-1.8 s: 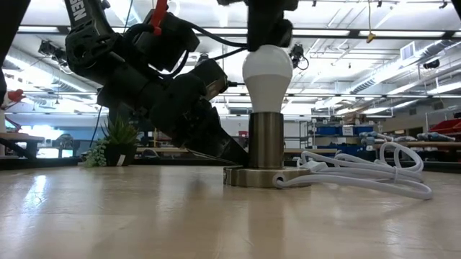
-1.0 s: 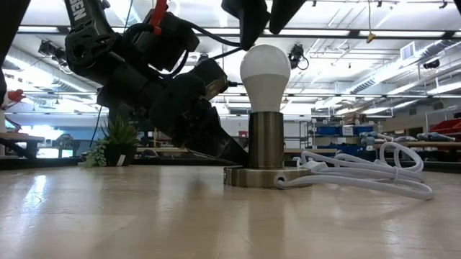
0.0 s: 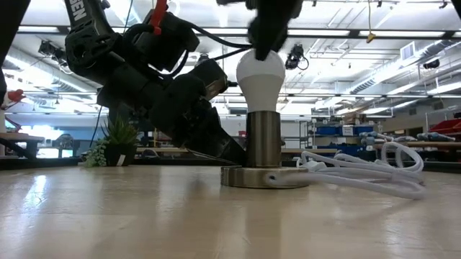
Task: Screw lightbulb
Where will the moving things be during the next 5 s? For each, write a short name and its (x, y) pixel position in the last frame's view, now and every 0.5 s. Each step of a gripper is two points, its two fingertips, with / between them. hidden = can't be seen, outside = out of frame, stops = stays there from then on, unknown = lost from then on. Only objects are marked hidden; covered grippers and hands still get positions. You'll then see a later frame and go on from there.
white lightbulb: (261, 78) (260, 78) (260, 78) (260, 78) (261, 79) (257, 79) (250, 81) (248, 83) (249, 88) (249, 94) (250, 94)
metal lamp base with white cord: (264, 155) (261, 155) (261, 155) (261, 155) (260, 155) (257, 155) (251, 155) stops
robot's left gripper: (247, 166)/(247, 166) (248, 166)/(248, 166) (246, 168)/(246, 168) (246, 167)/(246, 167) (247, 167)/(247, 167) (233, 155)/(233, 155) (218, 137)/(218, 137) (222, 146)/(222, 146) (228, 161)/(228, 161) stops
robot's right gripper: (260, 60)/(259, 77) (262, 38)/(252, 61) (265, 50)/(239, 65) (265, 60)/(247, 74) (261, 50)/(262, 72) (276, 23)/(269, 48) (299, 37)/(291, 43) (293, 64)/(293, 64) (287, 66)/(287, 67) (263, 37)/(262, 42) (263, 52)/(257, 65)

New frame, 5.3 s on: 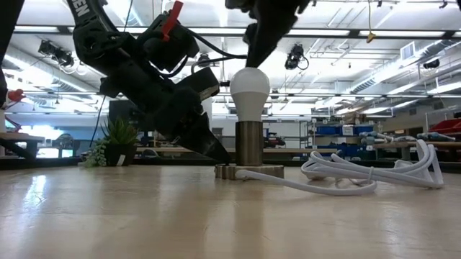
robot's right gripper: (255, 63)/(248, 74) (254, 81)/(250, 91) (258, 68)/(259, 79) (247, 63)/(233, 71) (252, 73)/(237, 79) (248, 74)/(242, 83) (236, 53)/(238, 67) (251, 75)/(237, 80) (242, 75)/(247, 86) (245, 56)/(236, 64) (251, 76)/(236, 81)

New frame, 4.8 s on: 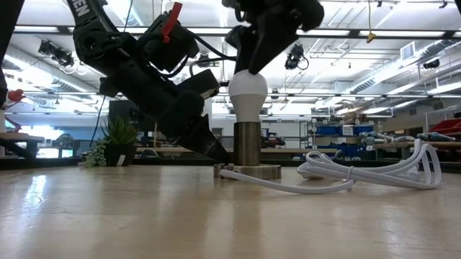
white lightbulb: (248, 96) (248, 96) (247, 96) (246, 96) (248, 95) (248, 95) (251, 95) (246, 95) (241, 96) stops
metal lamp base with white cord: (247, 155) (247, 155) (247, 155) (247, 155) (246, 155) (247, 155) (248, 155) (247, 155) (242, 155) (240, 155) (237, 155)
robot's left gripper: (228, 161)/(228, 161) (228, 161)/(228, 161) (228, 161)/(228, 161) (228, 162)/(228, 162) (227, 162)/(227, 162) (228, 162)/(228, 162) (228, 162)/(228, 162) (227, 162)/(227, 162) (227, 162)/(227, 162) (227, 161)/(227, 161) (218, 143)/(218, 143)
robot's right gripper: (252, 73)/(237, 79) (240, 77)/(245, 88) (244, 59)/(233, 65) (250, 78)/(239, 86) (237, 66)/(239, 77) (252, 68)/(238, 74) (257, 71)/(244, 82) (258, 76)/(244, 86) (247, 86)/(253, 95) (242, 53)/(248, 68) (252, 38)/(250, 42)

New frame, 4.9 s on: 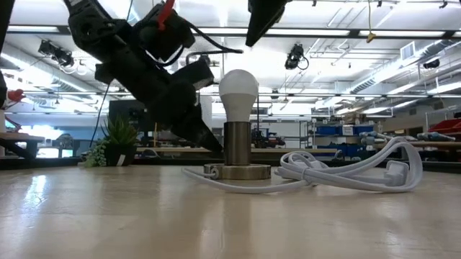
robot's left gripper: (220, 149)/(220, 149) (206, 113)/(206, 113) (192, 81)/(192, 81) (195, 47)/(195, 47) (172, 62)/(172, 62) (170, 70)/(170, 70) (170, 69)/(170, 69) (170, 75)/(170, 74) (186, 107)/(186, 107) (207, 144)/(207, 144) (216, 158)/(216, 158)
robot's right gripper: (250, 39)/(249, 45) (256, 29)/(256, 29) (270, 37)/(270, 37) (292, 53)/(292, 53) (300, 64)/(300, 65) (299, 65)/(299, 66) (299, 64)/(299, 65) (296, 58)/(296, 59) (287, 46)/(287, 48) (267, 43)/(268, 51) (239, 33)/(247, 53)

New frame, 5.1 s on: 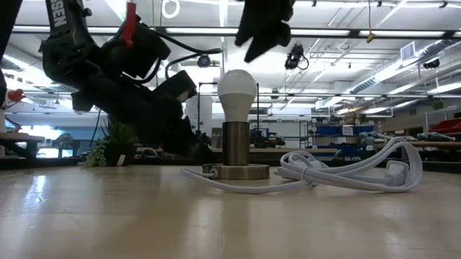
robot's right gripper: (237, 44)/(246, 61) (224, 73)/(234, 86) (225, 85)/(234, 96) (232, 86)/(225, 91) (225, 67)/(240, 82) (227, 98)/(239, 108) (238, 96)/(228, 101) (230, 53)/(234, 68) (221, 73)/(239, 87) (223, 84)/(242, 95) (225, 90)/(243, 99)

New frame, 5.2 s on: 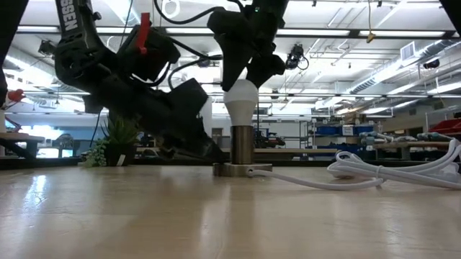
robot's left gripper: (225, 159)/(225, 159) (226, 165)/(226, 165) (225, 166)/(225, 166) stops
robot's right gripper: (225, 90)/(243, 99) (233, 91)/(233, 95) (228, 64)/(226, 69) (235, 83)/(246, 92) (239, 88)/(242, 96) (245, 80)/(234, 82) (238, 70)/(245, 76) (235, 78)/(250, 89) (242, 89)/(247, 98) (245, 82)/(236, 84) (231, 75)/(249, 88)

